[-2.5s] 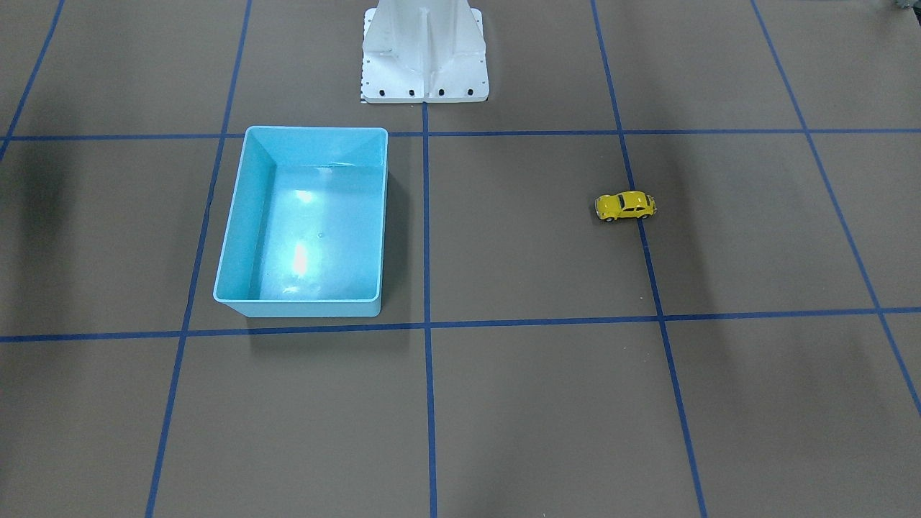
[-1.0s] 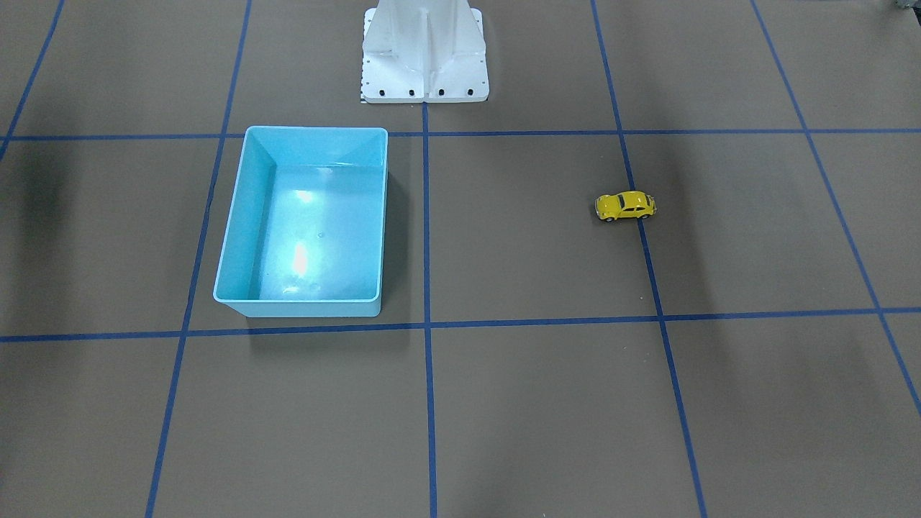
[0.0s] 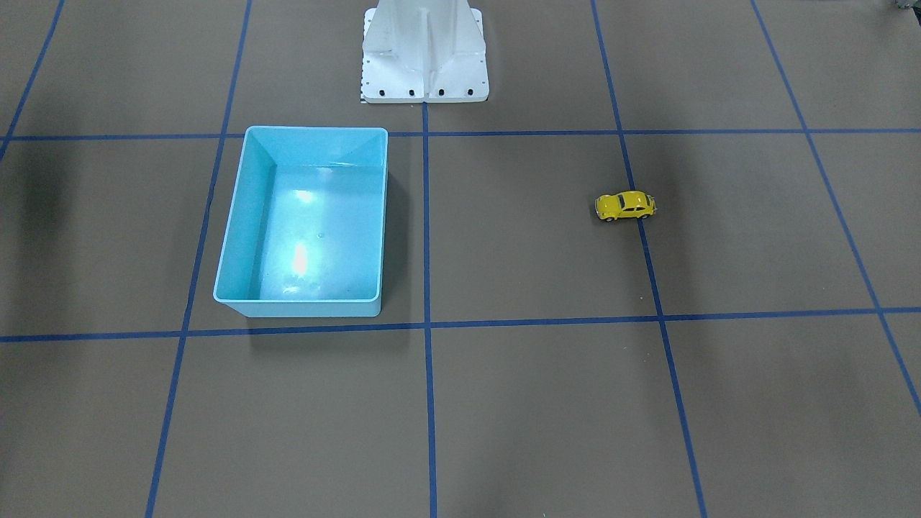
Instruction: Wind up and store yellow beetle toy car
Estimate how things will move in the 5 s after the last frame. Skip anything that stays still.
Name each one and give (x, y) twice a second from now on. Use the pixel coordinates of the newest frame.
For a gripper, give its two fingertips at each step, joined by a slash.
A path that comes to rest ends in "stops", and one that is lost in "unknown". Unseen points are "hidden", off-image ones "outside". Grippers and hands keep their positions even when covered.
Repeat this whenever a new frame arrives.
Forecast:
robot's left gripper: outside outside (890, 220)/(823, 197) (818, 226)/(765, 184) (745, 230)/(708, 184) (701, 230)/(673, 184) (662, 229)/(640, 185) (632, 224)/(614, 180) (612, 217)/(596, 174) stops

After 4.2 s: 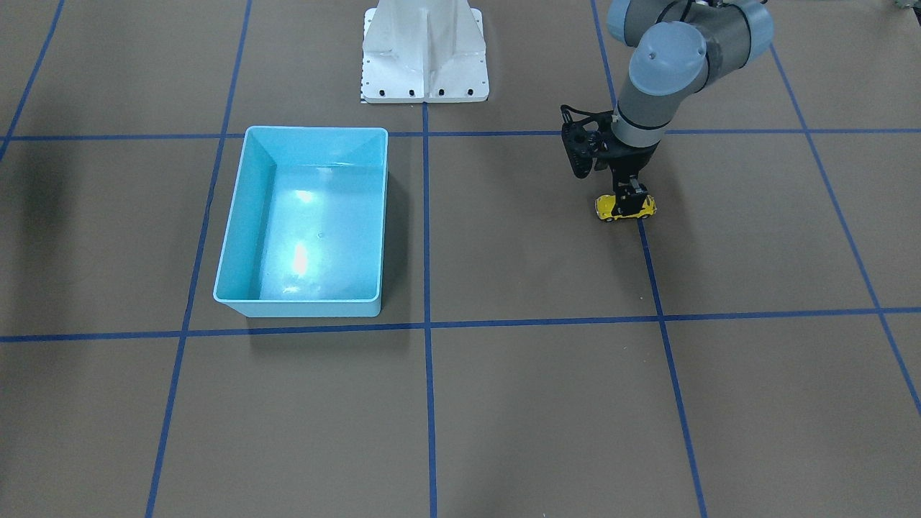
robot's left gripper: (614, 215)/(598, 173) (615, 212)/(600, 171) (614, 220)/(601, 180) (614, 224)/(601, 184) (617, 225)/(603, 186) (617, 227)/(604, 188) (614, 226)/(604, 197) (614, 223)/(607, 201) stops

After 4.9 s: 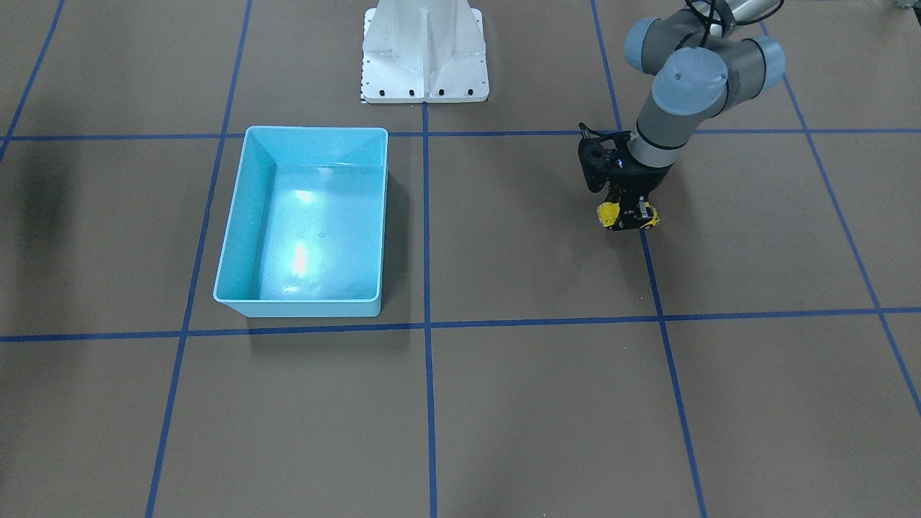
yellow beetle toy car: (629, 214) (627, 217) (625, 220) (629, 221) (635, 221) (642, 221) (654, 217) (666, 213) (677, 209) (674, 210) (667, 213)
robot's left gripper: (615, 230)/(608, 208) (614, 231)/(607, 209) (611, 234)/(604, 213) (609, 238)/(603, 216) (615, 238)/(608, 216) (628, 238)/(621, 216) (640, 232)/(633, 211) (652, 227)/(645, 206) (663, 224)/(656, 203) (672, 224)/(665, 203) (681, 230)/(669, 197)

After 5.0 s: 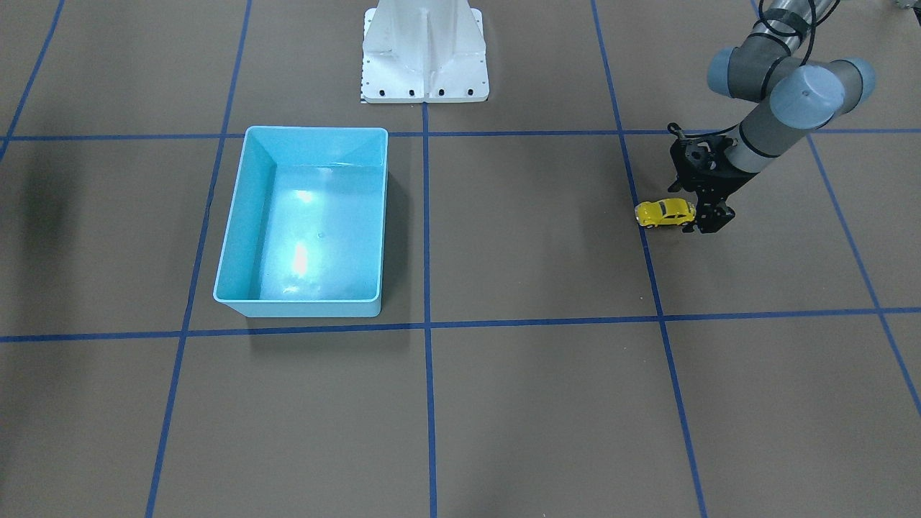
yellow beetle toy car: (666, 213) (545, 225) (435, 236) stops
robot's left gripper: (682, 230)/(670, 196) (689, 233)/(674, 193) (735, 244)/(712, 203) (823, 253)/(787, 212) outside/(882, 225) outside outside outside outside outside outside
robot's right gripper: outside outside outside outside (6, 271)/outside (128, 212)/(59, 254) (238, 168)/(186, 214) (349, 135)/(318, 183) (430, 157)/(413, 203) (451, 176)/(438, 218) (445, 201)/(435, 241)

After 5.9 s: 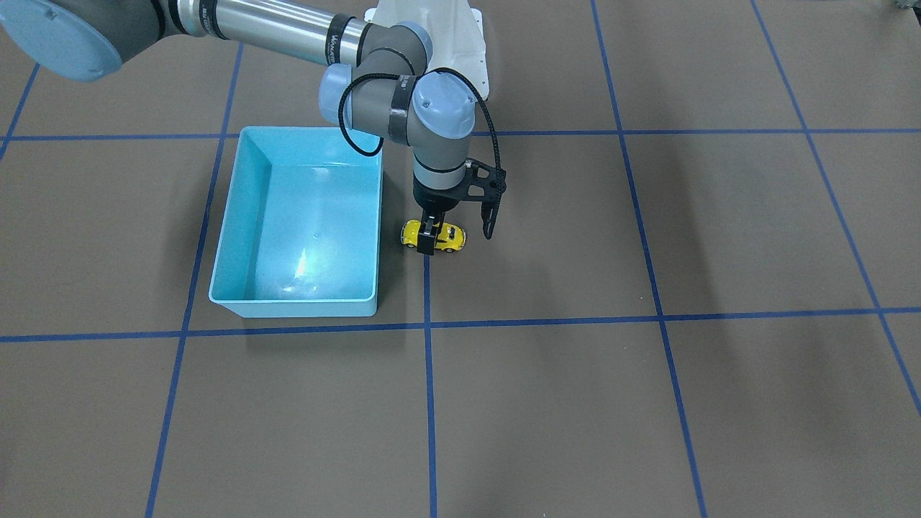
yellow beetle toy car: (435, 236) (443, 207) (440, 179) (324, 154) (328, 191) (326, 209) (323, 219) (327, 235) stops
robot's right gripper: (439, 214)/(429, 252) (440, 221)/(434, 241) (444, 165)/(436, 187) (326, 142)/(316, 165) (329, 181)/(323, 203) (329, 200)/(322, 221) (325, 204)/(318, 225) (318, 187)/(301, 232) (214, 167)/(177, 216) outside outside

